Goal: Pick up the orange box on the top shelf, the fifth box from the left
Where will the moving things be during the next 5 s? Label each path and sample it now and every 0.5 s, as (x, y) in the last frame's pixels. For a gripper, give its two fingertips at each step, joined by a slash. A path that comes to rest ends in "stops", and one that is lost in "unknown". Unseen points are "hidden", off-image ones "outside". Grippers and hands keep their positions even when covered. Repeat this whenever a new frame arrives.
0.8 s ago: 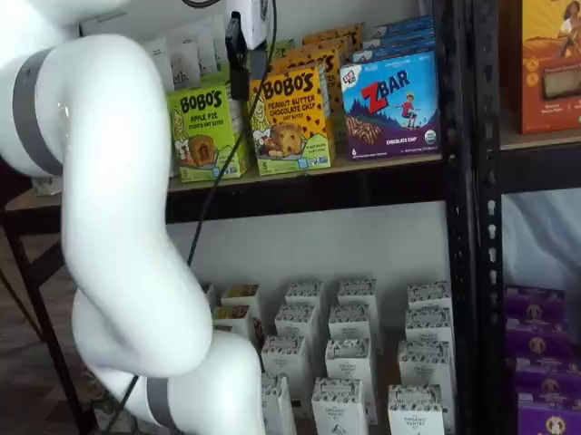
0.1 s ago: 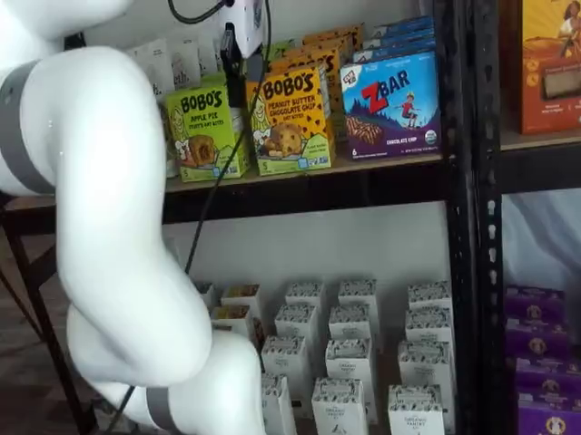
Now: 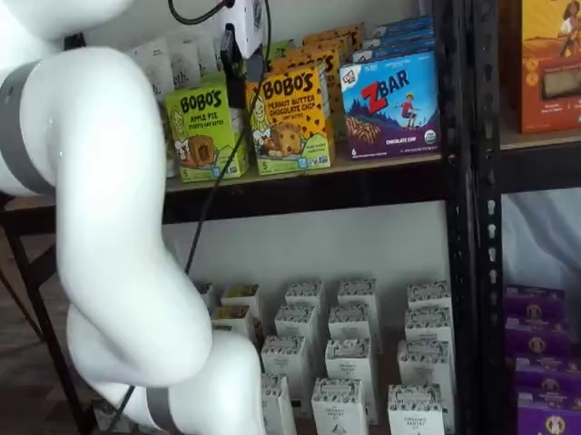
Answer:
gripper: (240, 104)/(256, 80) (237, 97)/(254, 73) (240, 88)/(256, 61) (250, 86)/(265, 61) (261, 86)/(275, 62) (268, 96)/(281, 71) (268, 101)/(281, 81) (269, 104)/(282, 84) (270, 109)/(283, 87) (271, 111)/(282, 91) (271, 111)/(280, 96)

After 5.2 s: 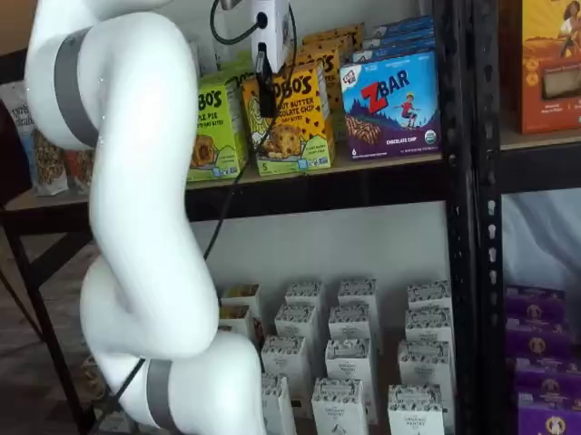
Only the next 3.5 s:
orange Bobo's peanut butter chocolate chip box: (289, 119) (288, 119) (288, 119) (288, 119) (286, 114) (282, 105) (273, 105) (265, 111)
gripper: (271, 111)/(279, 97) (271, 111)/(279, 97) (272, 110)/(279, 98) (274, 108)/(277, 101) (272, 104)/(275, 98) (265, 94)/(269, 89) (258, 94)/(262, 88) (248, 101)/(252, 96)

